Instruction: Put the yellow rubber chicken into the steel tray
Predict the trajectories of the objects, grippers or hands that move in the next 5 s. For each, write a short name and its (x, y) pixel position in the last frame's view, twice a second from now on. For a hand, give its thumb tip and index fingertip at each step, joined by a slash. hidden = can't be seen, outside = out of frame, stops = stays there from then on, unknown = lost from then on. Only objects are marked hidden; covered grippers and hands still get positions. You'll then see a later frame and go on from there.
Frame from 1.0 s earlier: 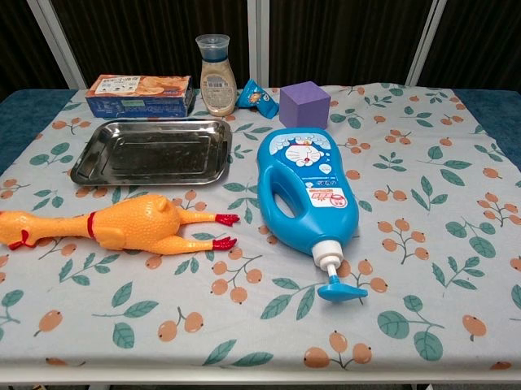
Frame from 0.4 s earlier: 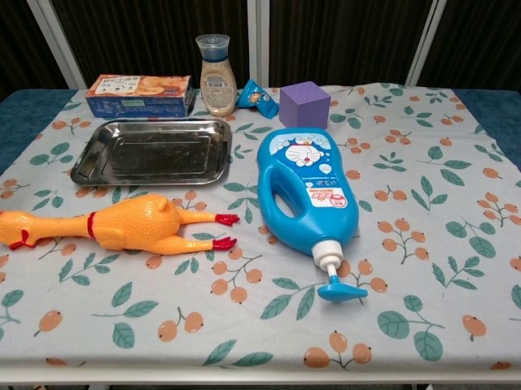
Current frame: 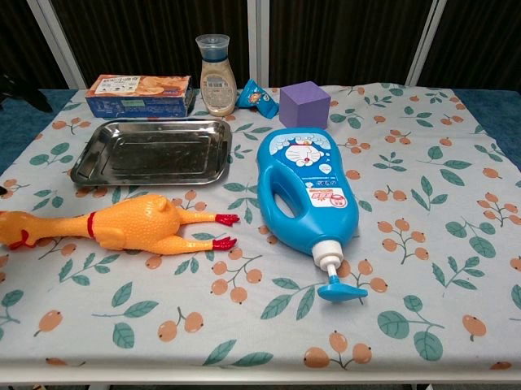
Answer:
yellow rubber chicken: (116, 226) (116, 226) (116, 226) (117, 224) (122, 215) (128, 147) (179, 85) (224, 52) (241, 54) (243, 50) (239, 50)
left robot hand: (6, 192)/(50, 110) (65, 226)/(98, 171) (76, 243)/(99, 208) (82, 236)/(91, 215) (88, 228)/(92, 210) (71, 164)/(77, 144) (125, 109)/(135, 78) (179, 70)/(177, 54) (197, 68)/(193, 57) (196, 70)/(193, 57) (196, 76)/(191, 61)
right robot hand: outside outside outside outside outside outside outside (367, 50)/(391, 1) (327, 61)/(348, 7) (308, 65)/(325, 11) (294, 53)/(313, 11)

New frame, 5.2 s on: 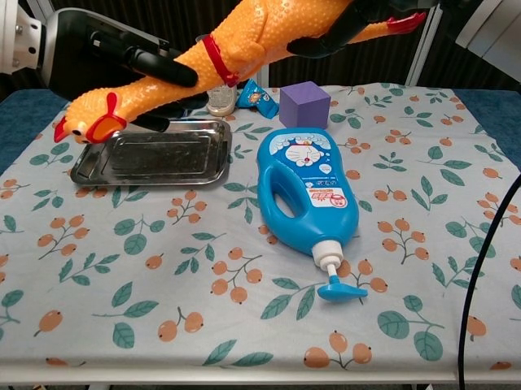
yellow rubber chicken: (238, 50) (245, 52) (248, 57) (239, 53) (230, 51) (236, 54) (225, 71) (185, 87) (147, 98) (147, 127) (148, 133)
left robot hand: (196, 80)/(190, 63) (201, 81)/(194, 64) (202, 80)/(196, 64) (198, 74)/(193, 61) (194, 78)/(188, 64) (194, 82)/(188, 66) (184, 93)/(182, 73) (154, 99)/(157, 76) (126, 104)/(130, 83) (108, 118)/(129, 99) (86, 109)/(96, 55)
right robot hand: (287, 47)/(309, 10) (297, 57)/(319, 12) (304, 72)/(328, 13) (290, 68)/(314, 16) (273, 43)/(300, 11) (279, 51)/(307, 13) (332, 58)/(358, 6) outside outside outside outside

